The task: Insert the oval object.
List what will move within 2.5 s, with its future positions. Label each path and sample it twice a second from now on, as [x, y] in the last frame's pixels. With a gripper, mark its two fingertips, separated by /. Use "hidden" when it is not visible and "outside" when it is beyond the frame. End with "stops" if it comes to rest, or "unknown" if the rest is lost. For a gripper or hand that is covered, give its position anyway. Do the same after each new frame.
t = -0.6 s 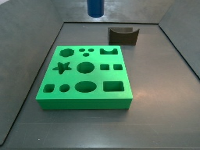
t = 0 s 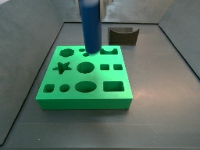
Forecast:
blue oval peg: [92, 28] [90, 57] [89, 58] [88, 66] [85, 70] [77, 73]
green shape-sorting board: [85, 76] [85, 76] [85, 76] [85, 76] [85, 75] [81, 76]
robot gripper: [103, 19]/[81, 16] [99, 55]/[80, 49] [97, 59]/[84, 45] [93, 68]/[86, 56] [84, 73]/[85, 60] [72, 79]/[79, 65]

